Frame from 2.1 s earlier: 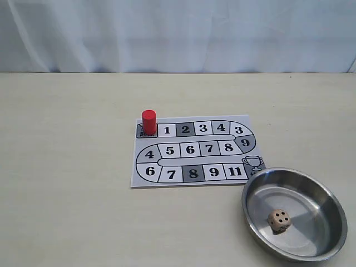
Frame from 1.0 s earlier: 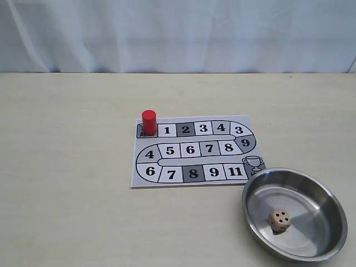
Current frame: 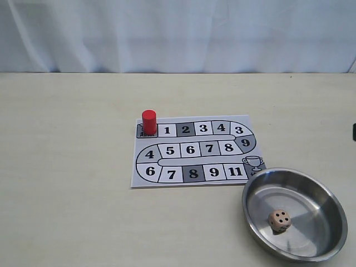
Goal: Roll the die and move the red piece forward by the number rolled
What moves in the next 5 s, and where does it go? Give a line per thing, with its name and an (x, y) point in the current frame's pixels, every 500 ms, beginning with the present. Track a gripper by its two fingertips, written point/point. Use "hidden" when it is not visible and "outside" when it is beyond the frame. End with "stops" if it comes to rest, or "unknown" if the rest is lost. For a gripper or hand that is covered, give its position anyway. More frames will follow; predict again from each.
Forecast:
wooden die: (279, 221) (279, 221) (279, 221) (279, 221) (279, 221) (278, 221) (281, 209) hidden hidden (240, 139) (160, 153)
robot's right gripper: outside (311, 195)/(348, 181) (282, 209)/(315, 193) (272, 221)/(304, 209) (267, 220)/(296, 210) (269, 218)/(291, 211) (272, 217)/(289, 212) (277, 165)/(296, 160) (274, 122)/(293, 119) (251, 133)/(268, 135) (216, 113)/(251, 120)

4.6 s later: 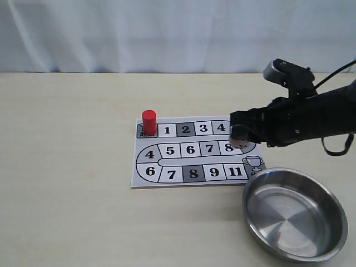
wooden die: (240, 139) (141, 157) (79, 167) (72, 167) (65, 167) stops
robot's right gripper: (235, 133)/(251, 135) (218, 112)/(252, 119) (219, 111)/(254, 118) (221, 121)/(250, 121) (193, 107)/(198, 106) (113, 128)/(115, 127) (79, 153)/(81, 152) (69, 169)/(71, 168) (69, 168)/(71, 167) (101, 138)/(103, 137) (163, 117)/(164, 116)

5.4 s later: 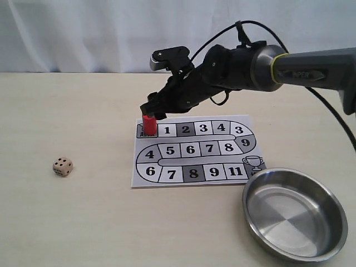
red cylindrical game piece: (149, 122) (149, 122) (149, 123) (150, 124) (152, 122) (167, 112) (177, 111) (187, 112) (187, 121) (190, 110) (202, 113)
robot's right gripper: (148, 113)/(172, 105) (143, 116)/(169, 108) (130, 115)/(156, 104) (135, 122)/(154, 113) (136, 118)/(150, 111) (157, 101)/(171, 95) (162, 120)/(175, 113) (171, 110)/(183, 101) (179, 121)/(192, 115) (181, 118)/(193, 111) (193, 105)/(205, 97)

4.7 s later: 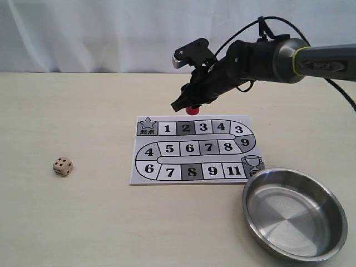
red cylindrical game piece: (192, 103) (209, 120) (216, 115) (223, 110) (221, 120) (222, 119) stops
robot's right gripper: (182, 103)/(195, 95) (198, 117)/(211, 110) (195, 120)/(208, 115) (209, 96)/(223, 92) (211, 117)/(225, 115) (211, 117)/(225, 114) (207, 126)/(229, 121) (207, 95)/(232, 90) (247, 100)/(249, 99) (316, 120)/(318, 120) (324, 119)/(326, 119)

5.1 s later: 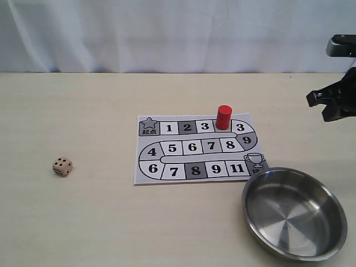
robot's right gripper: (327, 115)/(330, 115) (335, 94)/(338, 94) (341, 63)/(343, 63) outside outside outside outside outside outside outside outside

